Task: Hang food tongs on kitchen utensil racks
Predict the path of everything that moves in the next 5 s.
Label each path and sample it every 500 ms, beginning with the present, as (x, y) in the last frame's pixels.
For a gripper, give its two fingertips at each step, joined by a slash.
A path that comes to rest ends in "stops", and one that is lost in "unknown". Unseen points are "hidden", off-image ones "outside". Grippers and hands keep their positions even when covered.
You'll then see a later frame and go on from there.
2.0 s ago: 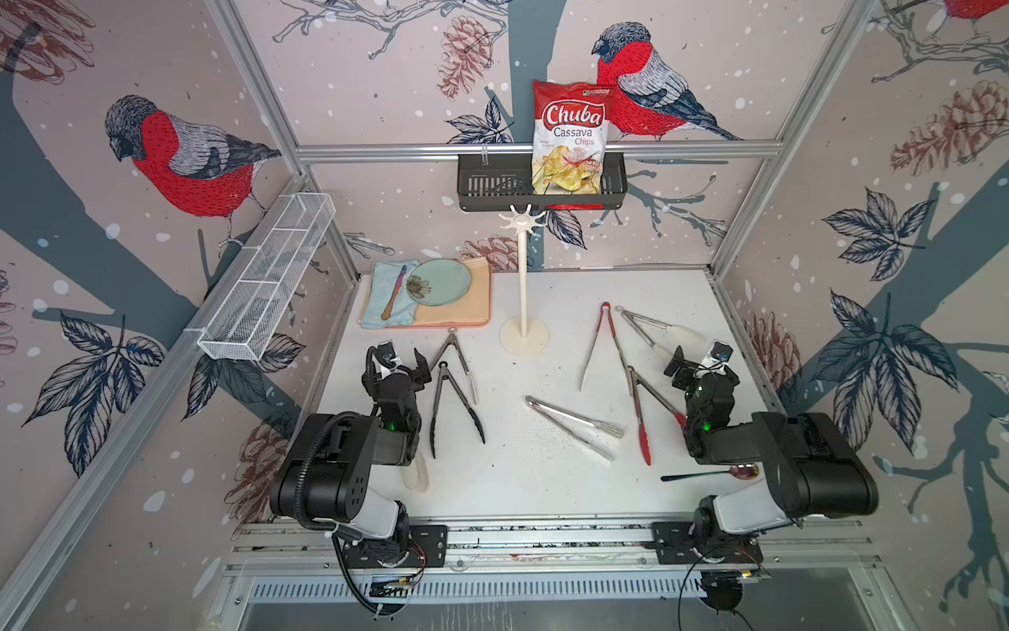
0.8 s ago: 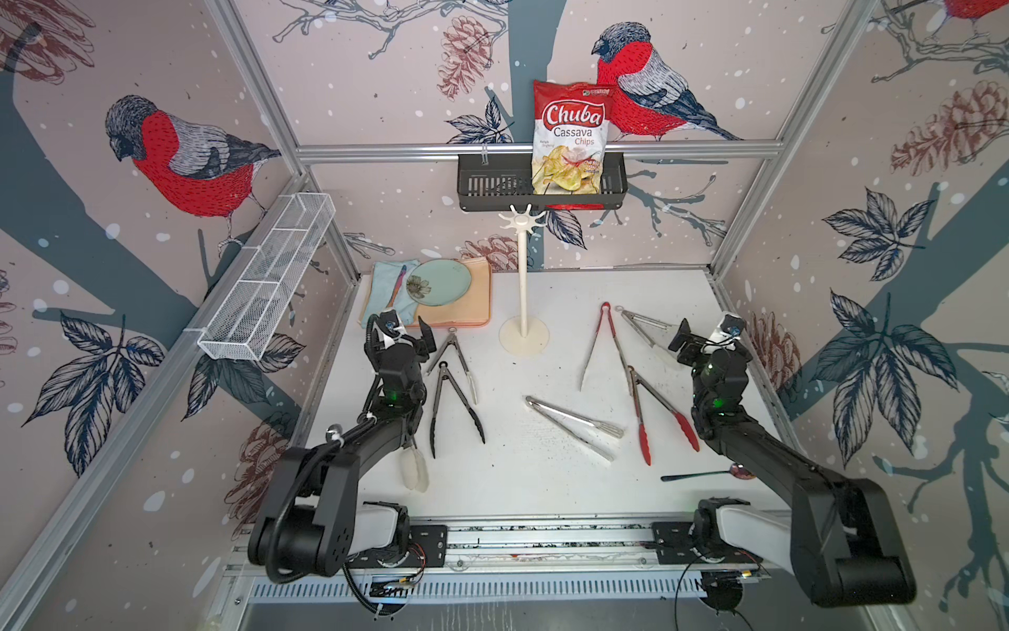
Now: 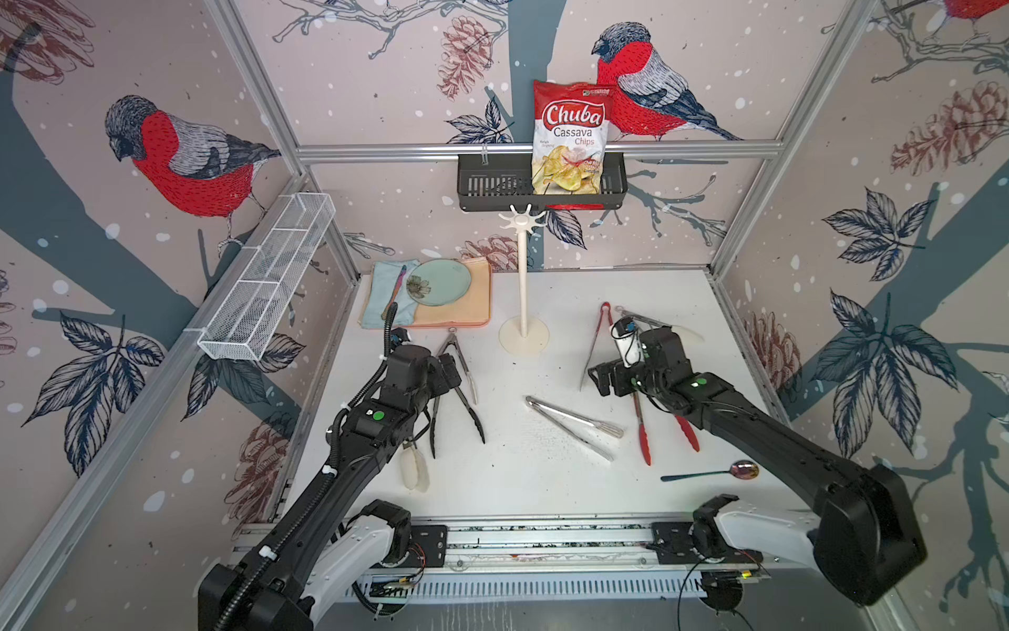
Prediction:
steel tongs: (575, 424) (575, 424) (575, 424) (575, 424) (573, 424) (572, 420) (582, 367) (587, 327) (588, 295) (590, 263) (579, 256)
robot's right gripper: (591, 371)/(624, 361) (573, 402)/(586, 392) (562, 413)/(571, 404) (564, 415)/(570, 408) (564, 413)/(568, 409) (564, 405)/(566, 403) (580, 354)/(582, 353) (601, 308)/(603, 307) (602, 265)/(604, 264) (592, 249)/(593, 248) (579, 241)/(579, 240)

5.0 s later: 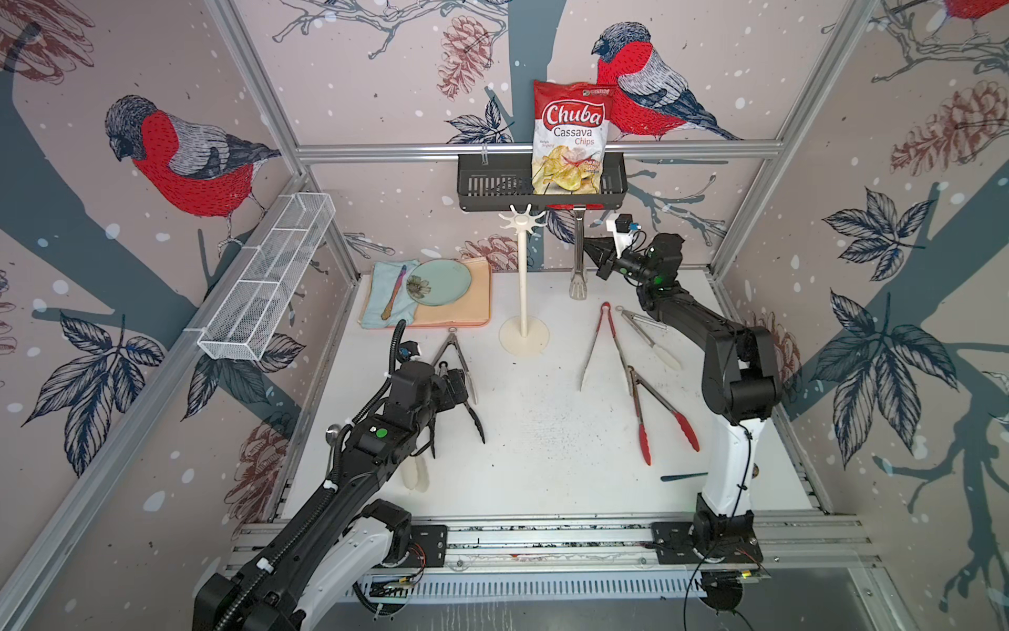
steel tongs: (579, 256) (568, 252) (556, 255) (554, 255) (558, 249) (554, 249) (550, 251) (547, 256) stops
robot's right gripper: (579, 241)/(579, 240) (565, 237)/(566, 236) (551, 240)/(552, 238) (548, 239)/(548, 238) (553, 233)/(553, 232) (548, 234)/(548, 233) (544, 236)/(544, 234) (541, 241)/(541, 240) (536, 241)/(536, 240) stops

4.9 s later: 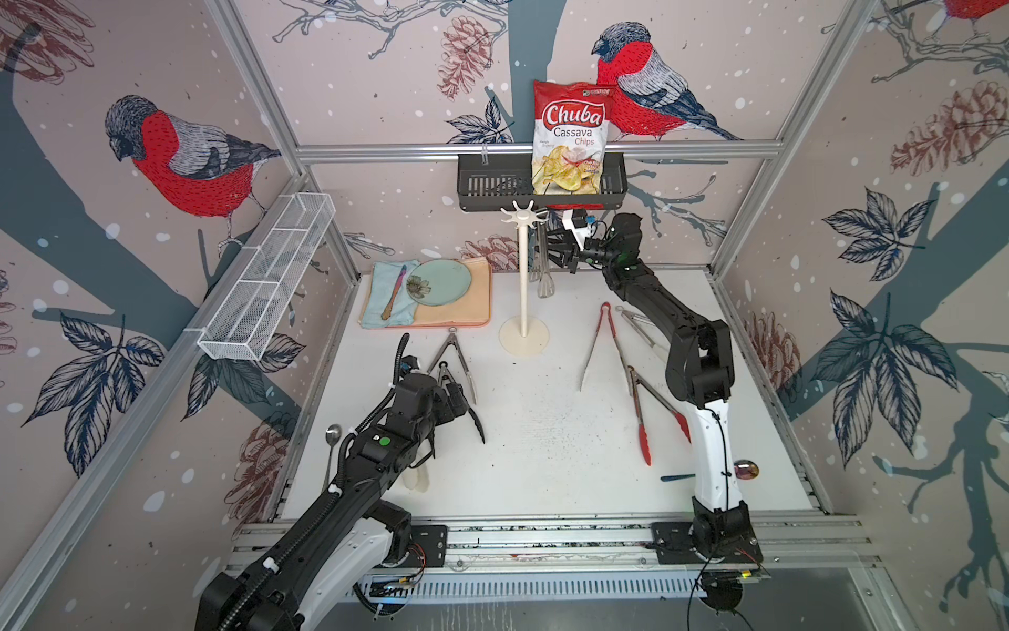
robot's left gripper: (422, 401)/(460, 388) (422, 399)/(459, 386) (418, 392)/(456, 378) (414, 381)/(453, 368) (404, 383)/(443, 369) (409, 374)/(448, 365) (415, 360)/(444, 357) (420, 346)/(443, 346) (430, 348)/(447, 349) (441, 351)/(447, 351) (443, 349)/(446, 350)
robot's right gripper: (534, 248)/(537, 236) (538, 251)/(546, 229) (556, 254)/(570, 230) (572, 264)/(589, 241) (596, 269)/(621, 257) (604, 320)/(631, 315) (604, 340)/(632, 334) (595, 350)/(623, 345) (593, 354)/(622, 348) stops

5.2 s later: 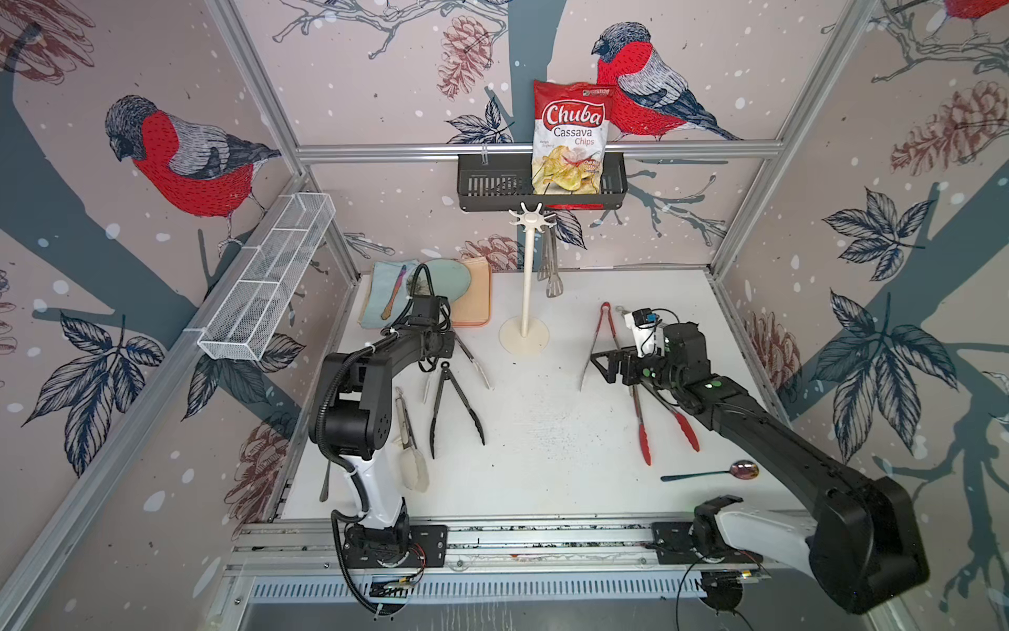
white-tipped tongs: (451, 353) (439, 333) (468, 331) (504, 336) (531, 344) (517, 322) (506, 304) (490, 295) (482, 282) (486, 268) (484, 269)
robot's left gripper: (441, 343)/(444, 344) (425, 316)/(428, 316) (442, 303)/(446, 303) (486, 314)/(490, 315) (507, 314)/(511, 315) (491, 287)/(495, 288) (485, 272)/(489, 273) (480, 268)/(483, 270) (480, 253)/(483, 256) (489, 235)/(491, 238) (490, 239)/(492, 241)

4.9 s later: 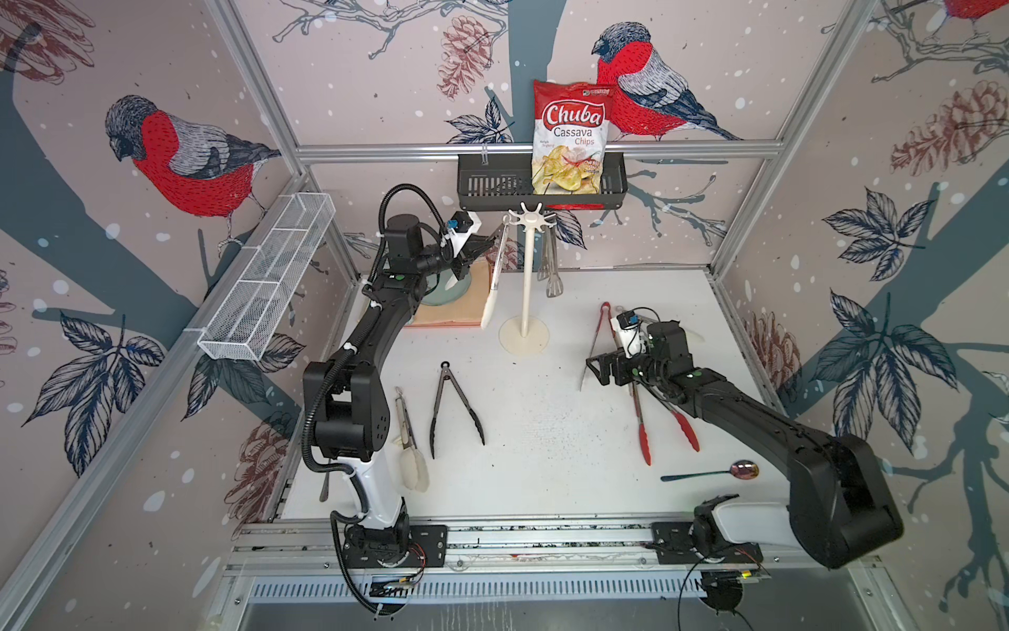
white-tipped tongs: (484, 270) (481, 267) (481, 265) (483, 263) (487, 263) (490, 263) (497, 259) (506, 261) stops
robot's left gripper: (490, 238)/(492, 241) (486, 237)/(488, 240) (489, 232)/(490, 235) (492, 229)/(494, 232) (496, 232)/(497, 234) (497, 236)/(498, 238) (488, 221)/(504, 248) (466, 219)/(491, 247) (435, 233)/(471, 257) (412, 294)/(450, 299) (415, 363)/(443, 358)
robot's right gripper: (587, 362)/(617, 352) (585, 366)/(615, 355) (583, 369)/(613, 357) (582, 373)/(611, 359) (580, 374)/(610, 360) (580, 375)/(610, 360) (580, 371)/(610, 356) (587, 360)/(618, 347) (600, 345)/(632, 339) (605, 342)/(638, 339) (606, 347)/(639, 345)

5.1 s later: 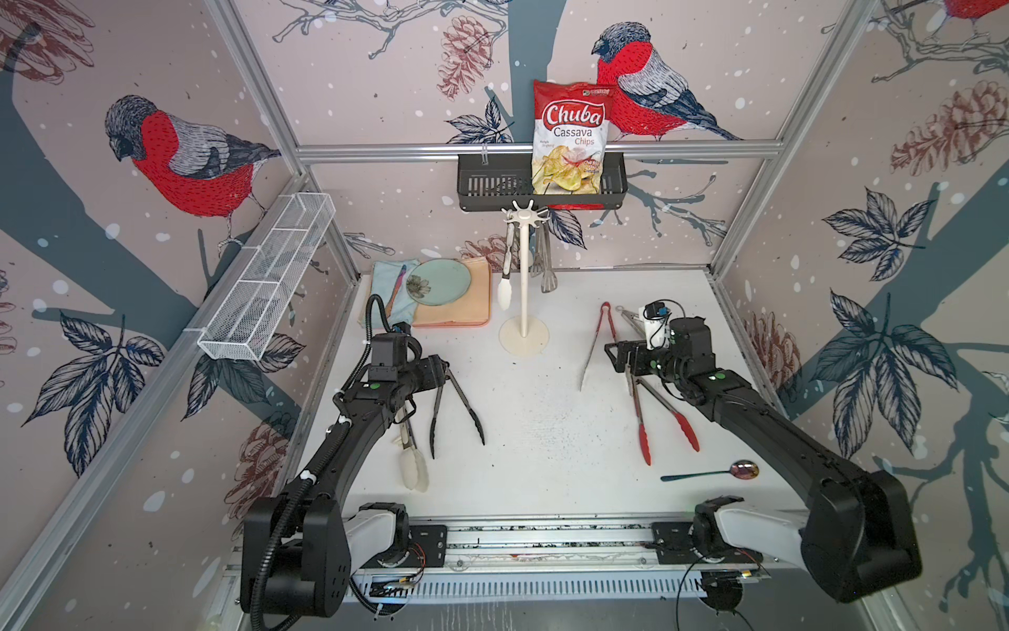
black tongs: (452, 407) (452, 407) (452, 407) (452, 406) (452, 399) (449, 374) (444, 340) (447, 313) (456, 290) (465, 281) (470, 281)
robot's left gripper: (418, 371)/(444, 365) (428, 389)/(450, 384) (431, 394)/(444, 392) (437, 389)/(443, 388) (440, 389)/(443, 389) (434, 356)/(437, 356) (431, 318)/(434, 319) (438, 287)/(441, 288) (455, 263)/(458, 265) (467, 257)/(469, 260) (477, 250)/(479, 253)

